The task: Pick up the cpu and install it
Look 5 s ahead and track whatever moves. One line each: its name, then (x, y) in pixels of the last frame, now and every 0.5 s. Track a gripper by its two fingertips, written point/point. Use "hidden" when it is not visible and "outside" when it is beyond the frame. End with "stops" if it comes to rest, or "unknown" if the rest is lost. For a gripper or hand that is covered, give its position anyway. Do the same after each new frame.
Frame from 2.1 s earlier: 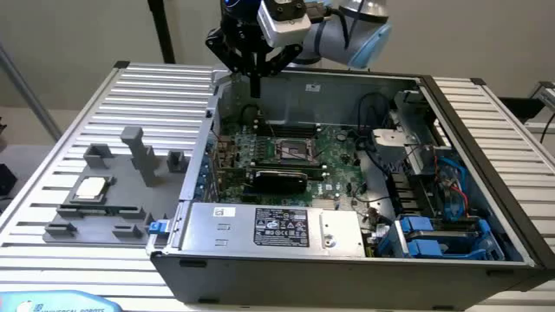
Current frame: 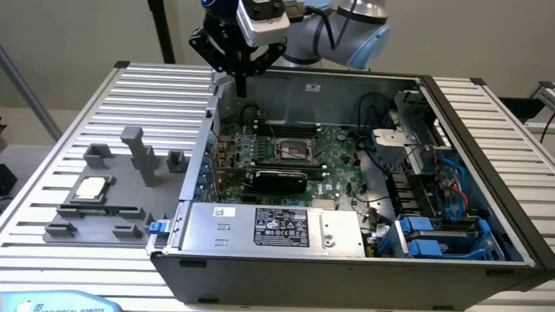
gripper: (243, 95)/(242, 95) (228, 95)/(228, 95) (213, 94)/(213, 94) (198, 94)/(198, 94) (183, 94)/(183, 94) (168, 94)/(168, 94) (154, 94)/(153, 94) (139, 95)/(139, 95) (125, 97)/(124, 97) (111, 99)/(110, 99) (97, 101)/(96, 101)

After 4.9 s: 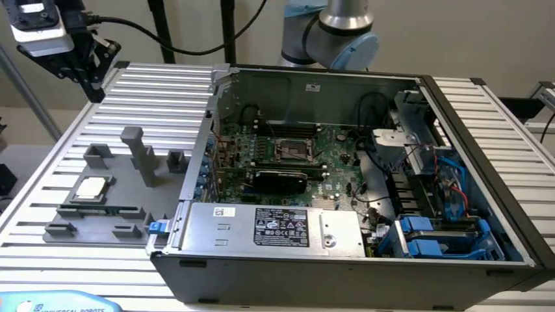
gripper: (99, 100)/(99, 100) (86, 103)/(85, 103) (72, 105)/(72, 105) (60, 109)/(59, 109) (55, 115)/(55, 115) (54, 117)/(53, 117) (54, 118)/(53, 118) (54, 118)/(53, 118) (57, 118)/(50, 117) (64, 118)/(43, 116) (69, 118)/(37, 115)

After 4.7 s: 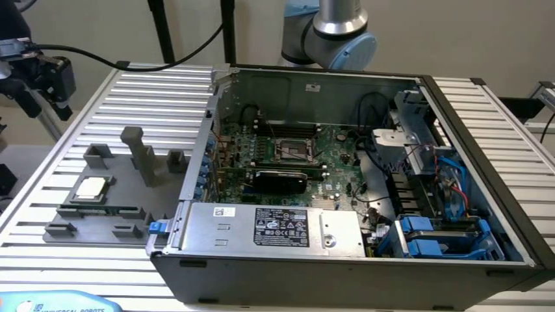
gripper: (66, 118)/(40, 116) (71, 119)/(36, 116) (73, 124)/(39, 122) (75, 130)/(41, 127) (78, 134)/(44, 132) (80, 139)/(46, 136) (82, 143)/(49, 140) (84, 147)/(51, 145) (86, 151)/(53, 149) (87, 155)/(55, 153) (88, 158)/(56, 156)

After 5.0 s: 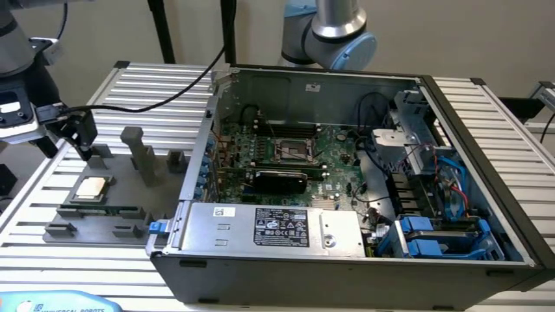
gripper: (88, 158)/(56, 156) (90, 161)/(58, 159) (92, 164)/(60, 162) (94, 166)/(63, 165) (96, 170)/(65, 169) (98, 173)/(68, 172) (100, 176)/(70, 175) (102, 179)/(72, 178) (104, 182)/(74, 181) (106, 185)/(76, 184) (107, 186)/(77, 186)

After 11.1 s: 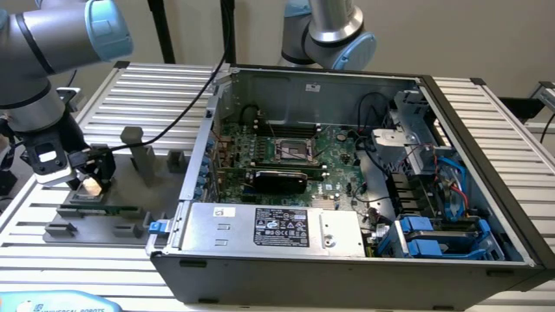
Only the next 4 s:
square silver CPU: (91, 188) (91, 188) (91, 188) (91, 188) (90, 186) (86, 180) (81, 173) (74, 164) (68, 158)
gripper: (107, 188)/(79, 188) (108, 189)/(79, 188) (107, 189)/(80, 188) (106, 189)/(82, 188) (105, 188)/(82, 188) (102, 184)/(78, 183) (97, 176)/(72, 176) (92, 168)/(66, 168) (87, 160)/(60, 159)

